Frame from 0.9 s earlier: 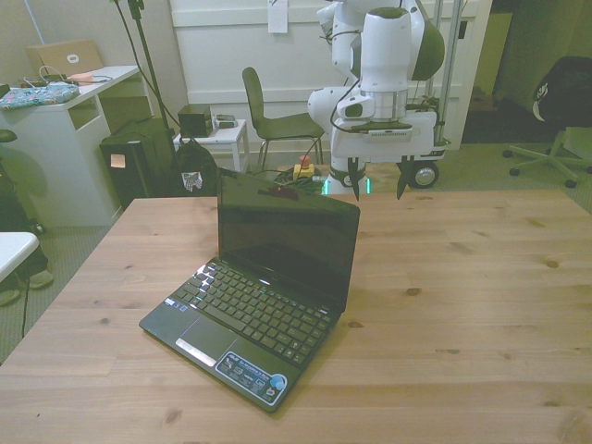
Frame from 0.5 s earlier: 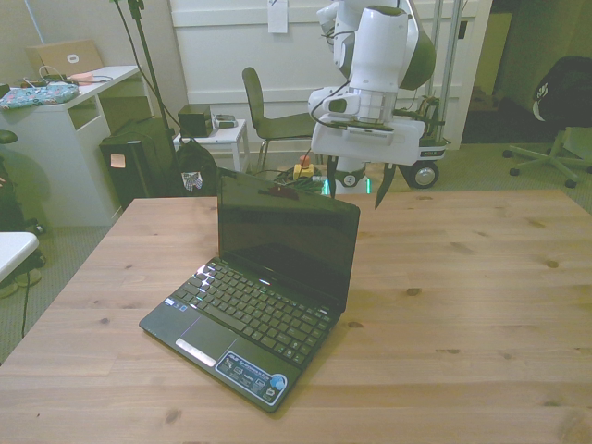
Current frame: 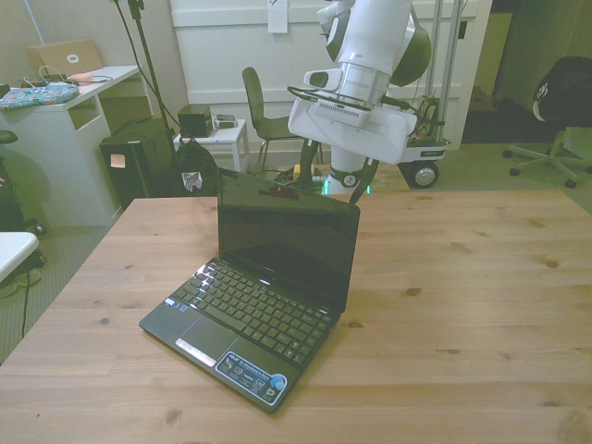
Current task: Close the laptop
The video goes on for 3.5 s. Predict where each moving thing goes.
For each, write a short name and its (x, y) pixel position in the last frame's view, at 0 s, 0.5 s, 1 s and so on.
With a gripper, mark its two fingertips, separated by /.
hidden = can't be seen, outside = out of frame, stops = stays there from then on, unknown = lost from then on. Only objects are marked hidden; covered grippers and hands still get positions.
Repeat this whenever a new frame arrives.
black laptop: (261, 290) (261, 290) (261, 290) (261, 290) (260, 290) (254, 301) (247, 316) (242, 325)
robot gripper: (305, 197)/(348, 209) (283, 192)/(327, 205) (282, 195)/(324, 208) (281, 196)/(306, 203) (275, 194)/(283, 197) (245, 219)/(249, 220) (208, 250)/(212, 252) (186, 269)/(190, 271)

